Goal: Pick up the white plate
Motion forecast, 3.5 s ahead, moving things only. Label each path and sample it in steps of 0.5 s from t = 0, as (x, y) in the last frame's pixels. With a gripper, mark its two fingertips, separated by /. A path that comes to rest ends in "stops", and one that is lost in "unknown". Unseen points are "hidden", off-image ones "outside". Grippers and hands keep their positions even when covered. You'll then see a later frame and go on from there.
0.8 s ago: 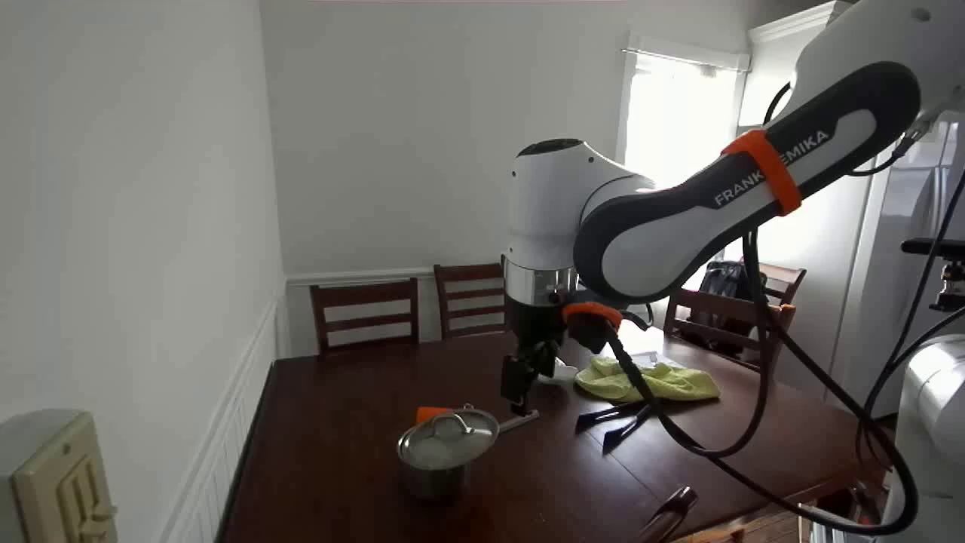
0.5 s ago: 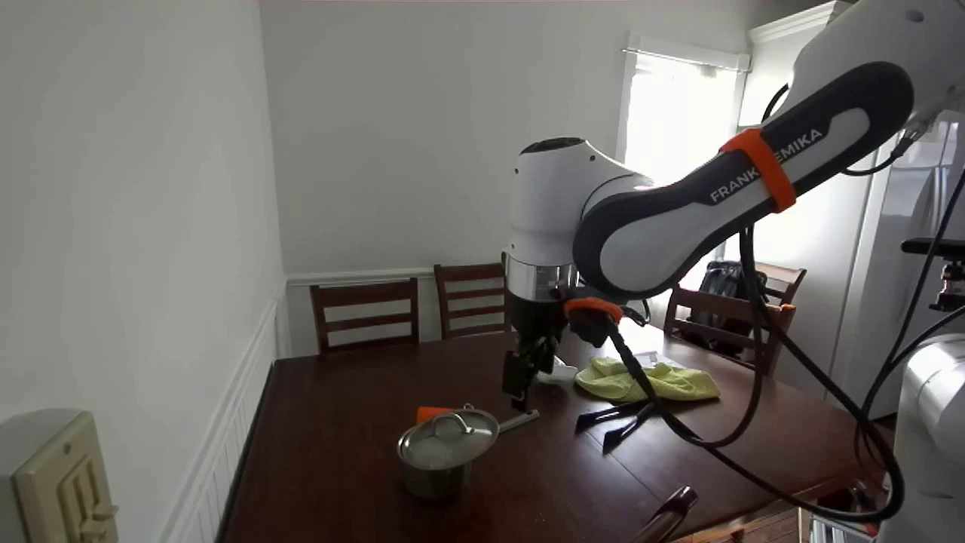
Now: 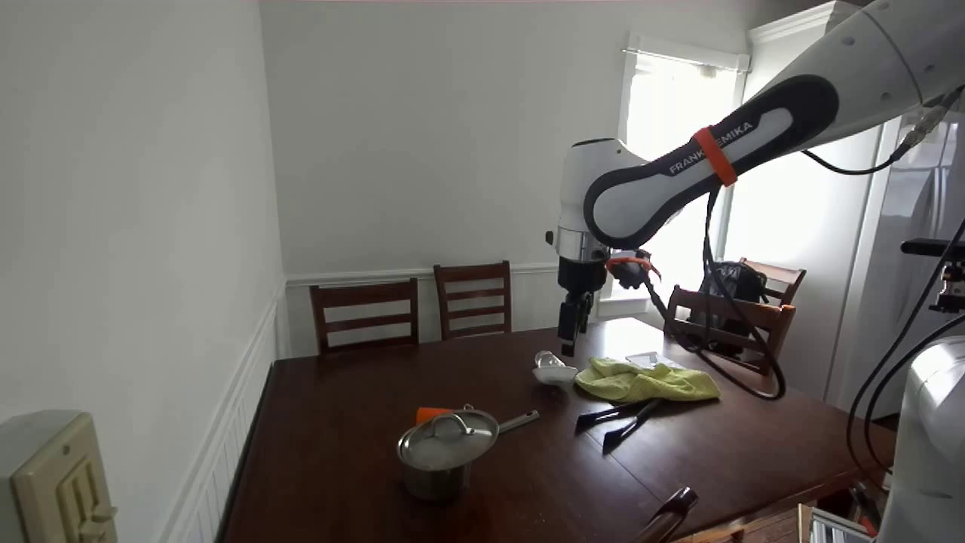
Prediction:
gripper: (577, 332)/(565, 354) (612, 286)/(594, 298) (603, 286)/(581, 297) (601, 293)/(589, 306) (594, 311)/(589, 326) (587, 316)/(583, 331) (571, 338)/(570, 356) (563, 356)/(565, 373)

